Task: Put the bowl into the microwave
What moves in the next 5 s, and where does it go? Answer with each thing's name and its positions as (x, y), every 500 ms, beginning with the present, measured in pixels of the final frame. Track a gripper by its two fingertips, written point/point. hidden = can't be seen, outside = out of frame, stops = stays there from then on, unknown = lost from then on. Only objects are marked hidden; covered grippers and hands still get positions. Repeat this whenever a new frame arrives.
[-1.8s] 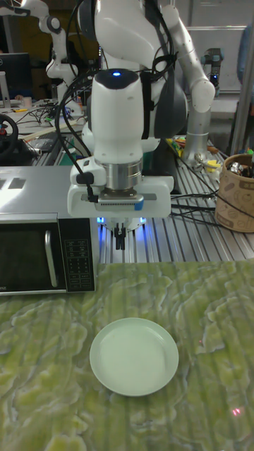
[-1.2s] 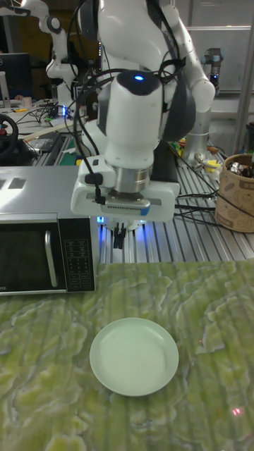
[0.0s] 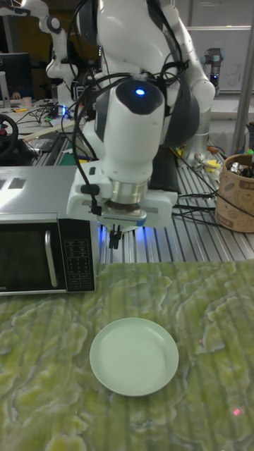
robot gripper: (111, 248)/(116, 249) (110, 248)/(115, 249) (109, 248)/(114, 249) (106, 248)/(111, 250) (95, 252)/(100, 253) (84, 255)/(88, 256) (73, 258)/(78, 259) (69, 258)/(74, 259) (65, 258)/(70, 259) (61, 258)/(67, 258) (57, 256)/(68, 258)

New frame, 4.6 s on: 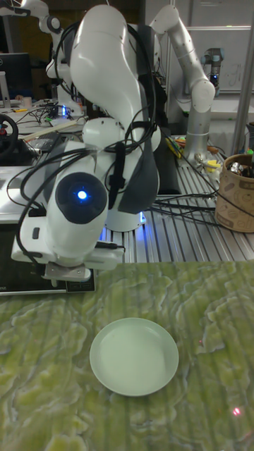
robot gripper: (61, 258)/(66, 258) (56, 256)/(68, 258) (52, 255)/(70, 258) (44, 252)/(69, 257) (31, 249)/(66, 254) (28, 249)/(66, 254) (29, 249)/(66, 254) (30, 249)/(67, 254) (31, 249)/(68, 254) stops

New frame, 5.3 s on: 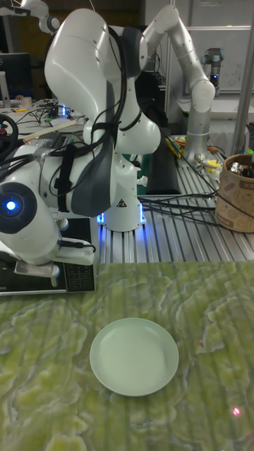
robot gripper: (33, 249)/(69, 254) (32, 248)/(68, 252) (32, 247)/(68, 250) (31, 246)/(67, 248) (32, 246)/(67, 247) (32, 246)/(67, 247) (39, 246)/(60, 246) (45, 246)/(54, 246) stops

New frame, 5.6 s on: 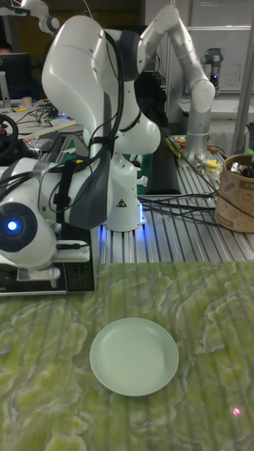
black and silver microwave door: (30, 256) (29, 259) (29, 261) (28, 264) (27, 267) (26, 270) (26, 273) stops
robot gripper: (46, 247)/(53, 248) (42, 251)/(52, 251) (39, 254)/(50, 255) (35, 258)/(49, 259) (31, 261)/(48, 263) (28, 265)/(46, 267) (24, 268)/(45, 270) (23, 266)/(48, 269) (23, 258)/(56, 263) (22, 249)/(65, 257) (29, 243)/(73, 254)

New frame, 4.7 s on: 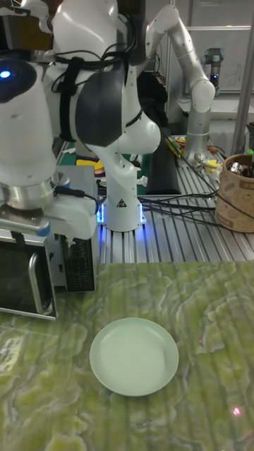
black and silver microwave door: (25, 274) (25, 274) (25, 274) (25, 274) (25, 277) (23, 281) (21, 288) (17, 299) (12, 314) (8, 328) (6, 342)
robot gripper: (22, 246)/(68, 255) (33, 241)/(76, 254) (42, 237)/(83, 254) (47, 235)/(85, 253) (45, 237)/(83, 257) (39, 242)/(78, 263) (29, 248)/(68, 270) (14, 255)/(52, 277) (7, 260)/(38, 281) (0, 265)/(24, 285) (0, 268)/(17, 287)

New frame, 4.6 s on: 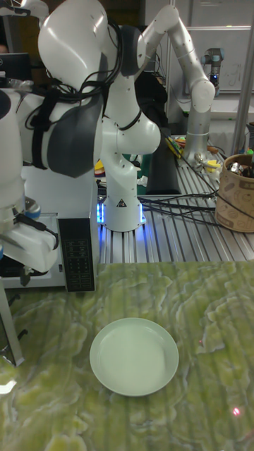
black and silver microwave door: (8, 328) (5, 345) (2, 363) hidden hidden (3, 363) hidden hidden hidden hidden hidden
robot gripper: (0, 265)/(24, 285) (0, 269)/(15, 288) (0, 273)/(6, 290) (0, 273)/(2, 290) (0, 274)/(1, 291) (0, 275)/(2, 292) (0, 275)/(2, 292) (0, 275)/(1, 292) (0, 275)/(1, 291) stops

